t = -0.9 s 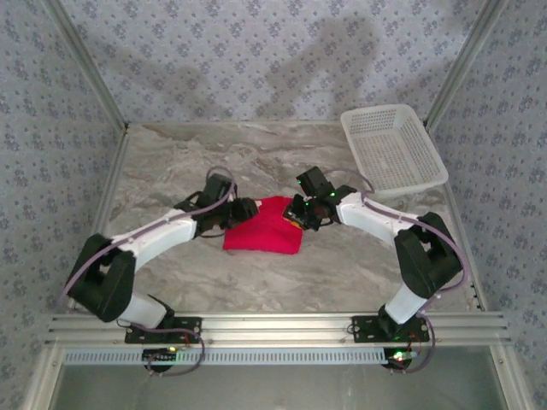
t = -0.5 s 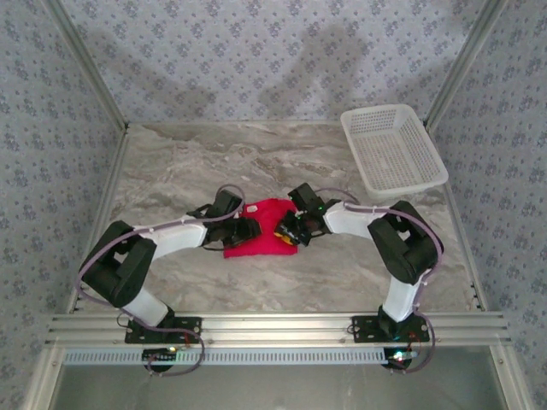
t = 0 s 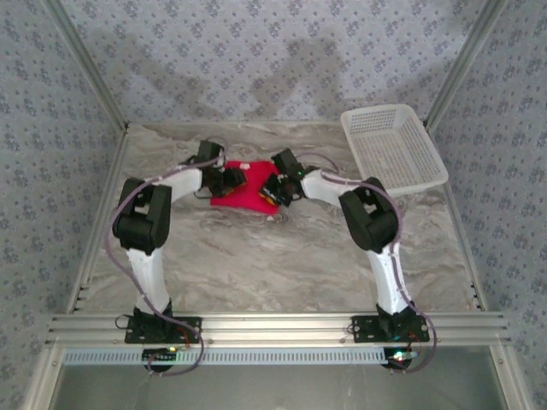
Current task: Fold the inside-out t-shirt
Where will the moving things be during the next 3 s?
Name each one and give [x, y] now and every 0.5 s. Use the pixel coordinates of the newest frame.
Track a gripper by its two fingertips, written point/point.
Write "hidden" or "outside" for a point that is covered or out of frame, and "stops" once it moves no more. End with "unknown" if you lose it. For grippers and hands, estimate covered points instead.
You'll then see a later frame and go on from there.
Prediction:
red t-shirt: [247, 186] [236, 171] [230, 162] stops
robot's left gripper: [232, 191]/[243, 183] [217, 167]/[229, 159] [192, 144]/[220, 136] [183, 180]/[214, 181] [168, 201]/[198, 203] [155, 199]/[186, 197] [153, 198]/[182, 195]
robot's right gripper: [263, 195]/[269, 199] [260, 166]/[266, 170] [286, 135]/[308, 141] [354, 186]/[387, 188] [365, 206]/[396, 208] [368, 199]/[397, 201] [367, 195]/[397, 197]

